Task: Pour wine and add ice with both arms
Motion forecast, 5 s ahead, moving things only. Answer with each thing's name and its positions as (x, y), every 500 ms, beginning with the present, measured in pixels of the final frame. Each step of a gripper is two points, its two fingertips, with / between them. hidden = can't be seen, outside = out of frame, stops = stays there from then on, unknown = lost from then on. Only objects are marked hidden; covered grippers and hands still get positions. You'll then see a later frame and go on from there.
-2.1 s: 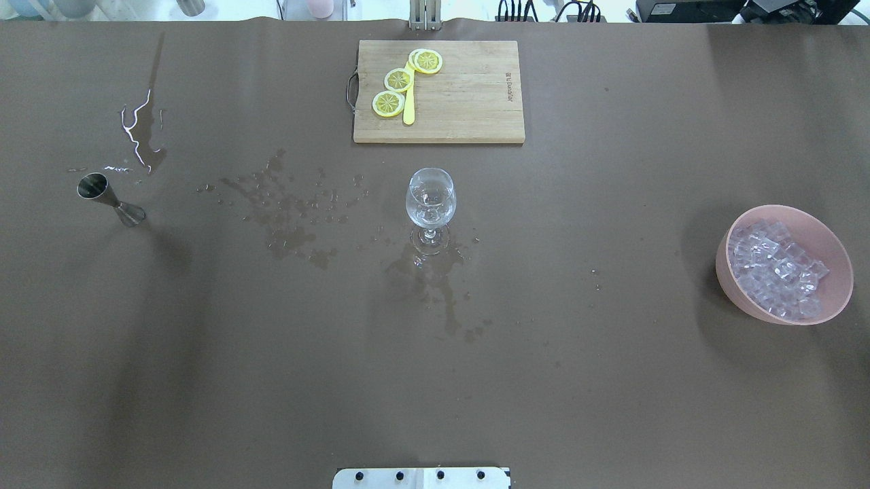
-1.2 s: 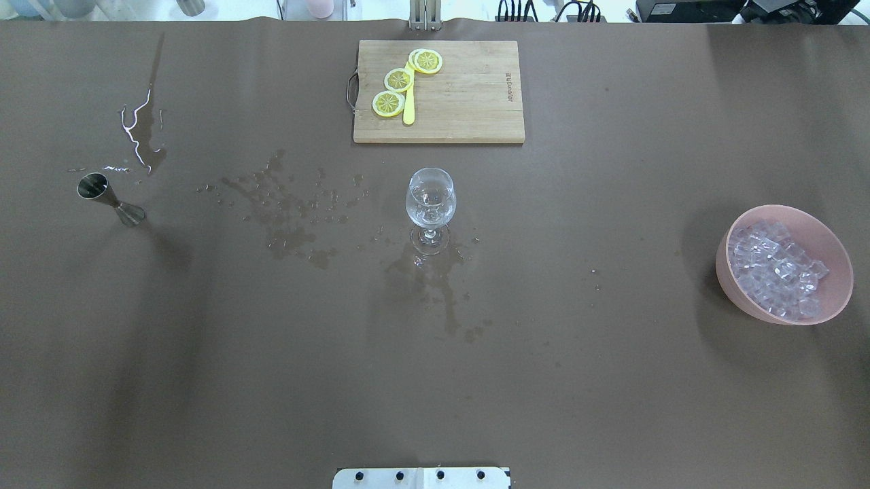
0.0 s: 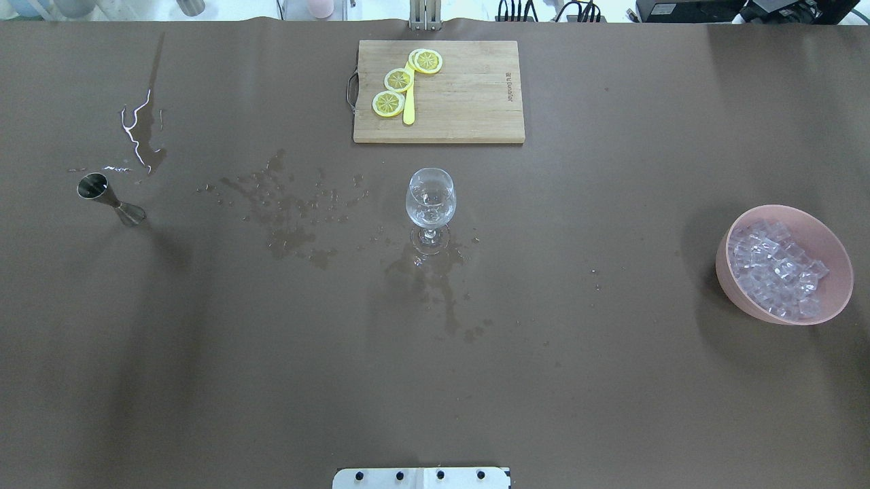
robot's left gripper: outside outside outside outside outside outside/(52, 199) (27, 235)/(86, 221) (29, 232)/(90, 219) (70, 228)/(126, 217) (67, 221)/(124, 211) (82, 214)/(138, 204)

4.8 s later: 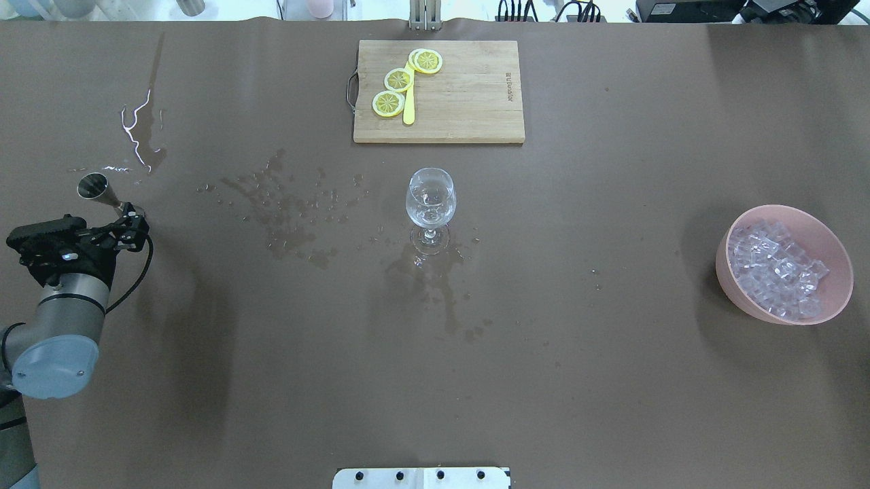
steel jigger: (111, 200) (111, 200) (111, 200) (111, 200) (111, 200) (111, 200) (113, 200) (112, 189) (135, 157) (167, 134) (232, 146)
robot's left gripper: (74, 216)/(130, 206) (86, 214)/(141, 204) (87, 216)/(141, 206) (92, 214)/(145, 203) (84, 205)/(137, 194) (94, 199)/(141, 189) (103, 191)/(130, 185) (106, 184)/(118, 181) (114, 146)/(126, 144) (176, 115)/(190, 114) (234, 101)/(248, 100)

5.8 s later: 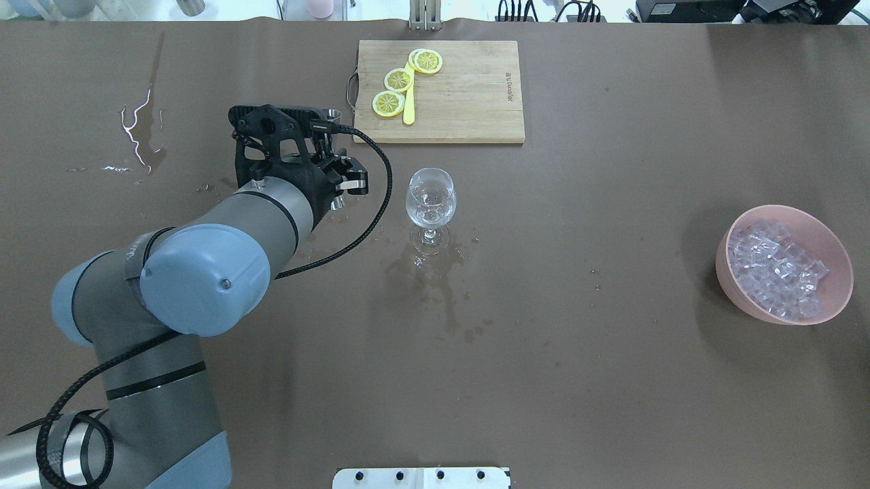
steel jigger: (332, 164) (366, 190) (389, 202) (401, 207) (402, 211) (404, 215) (405, 206) (406, 200) stops
robot's left gripper: (333, 155)/(347, 157) (367, 182)/(380, 185) (387, 196)/(400, 200) (401, 201)/(414, 205) (410, 213)/(423, 217) (408, 224)/(420, 229) (399, 206)/(412, 211) (397, 197)/(410, 203) (398, 197)/(411, 203) (397, 202)/(410, 209) (384, 199)/(396, 207)

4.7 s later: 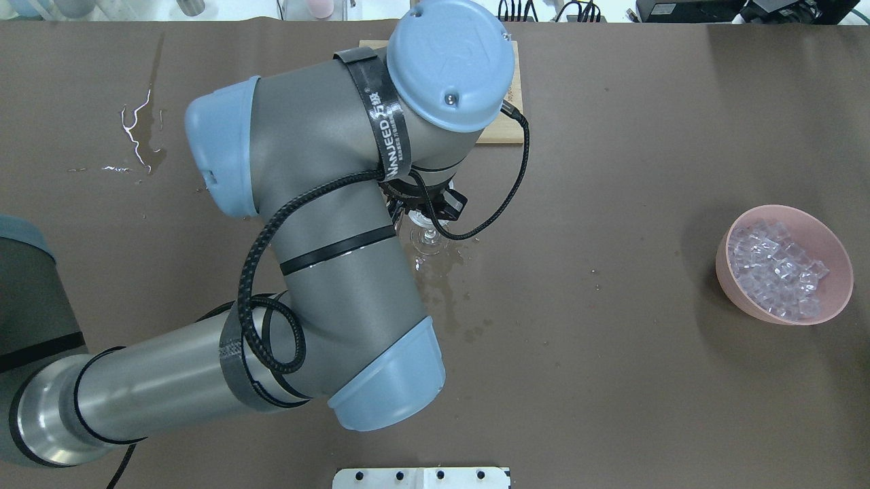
steel jigger: (406, 198) (400, 192) (389, 184) (317, 157) (243, 133) (156, 125) (95, 127) (122, 165) (146, 189) (162, 198) (169, 205)
robot's left gripper: (395, 200)/(407, 208) (379, 200)/(392, 209) (374, 194)/(387, 202) (335, 173)/(349, 178) (245, 136)/(260, 138) (158, 117)/(172, 116) (95, 116)/(109, 113) (129, 161)/(141, 157) (151, 178)/(163, 175) (164, 192)/(176, 189) (170, 193)/(181, 190)

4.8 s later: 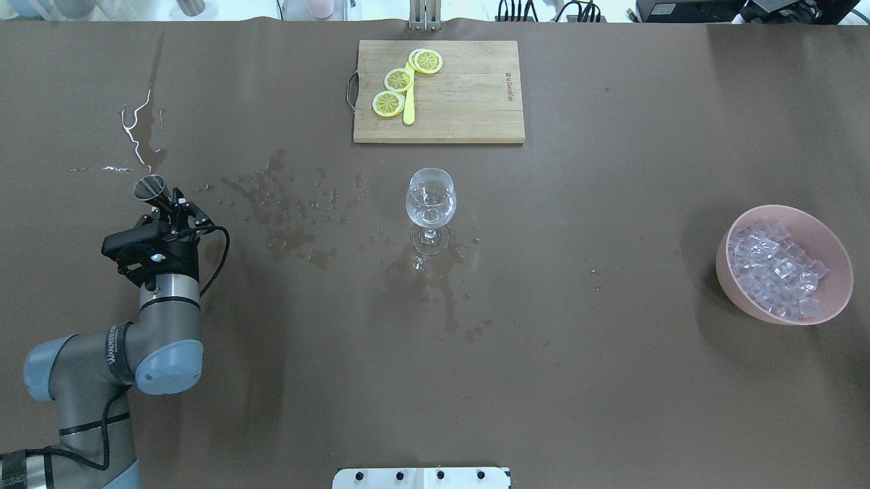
robot's left gripper: (167, 193)/(178, 190) (173, 193)/(184, 190) (172, 195)/(184, 192) (168, 197)/(184, 193) (159, 201)/(191, 193) (149, 206)/(199, 192) (139, 208)/(191, 194) (144, 218)/(196, 204) (137, 226)/(191, 213) (125, 216)/(186, 207) (120, 204)/(187, 203)

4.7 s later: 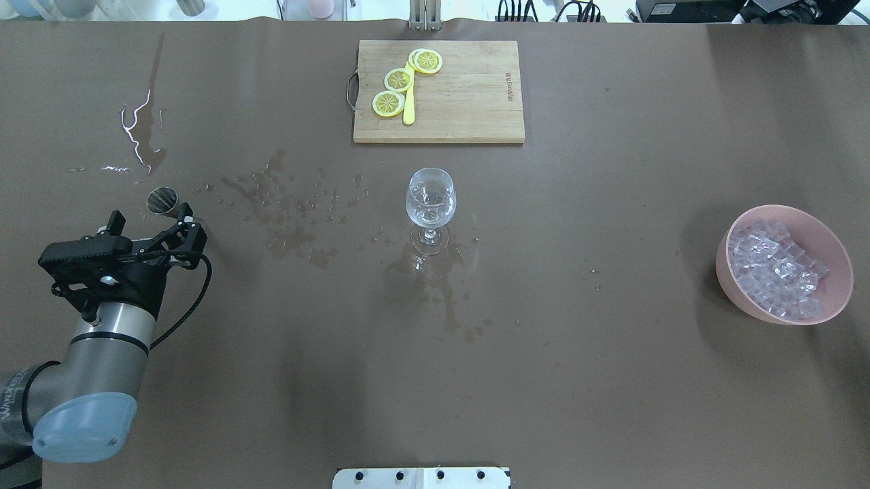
clear ice cube: (775, 270) (775, 270) (775, 270) (775, 270) (775, 270) (775, 270) (775, 270) (775, 270) (772, 267) (770, 206) (679, 155)
robot's left gripper: (123, 212)/(187, 206) (118, 203)/(184, 205) (75, 176)/(139, 189) outside/(57, 100) outside/(46, 90) outside/(39, 100) outside/(34, 97) outside/(32, 95) outside/(31, 94) outside/(28, 93) outside/(16, 91)
robot's right gripper: outside outside outside (840, 192)/outside (763, 218)/(810, 207) (753, 243)/(800, 227) (759, 265)/(801, 246) (767, 270)/(794, 258) (770, 266)/(780, 261) (767, 207)/(777, 203) (678, 144)/(689, 144)

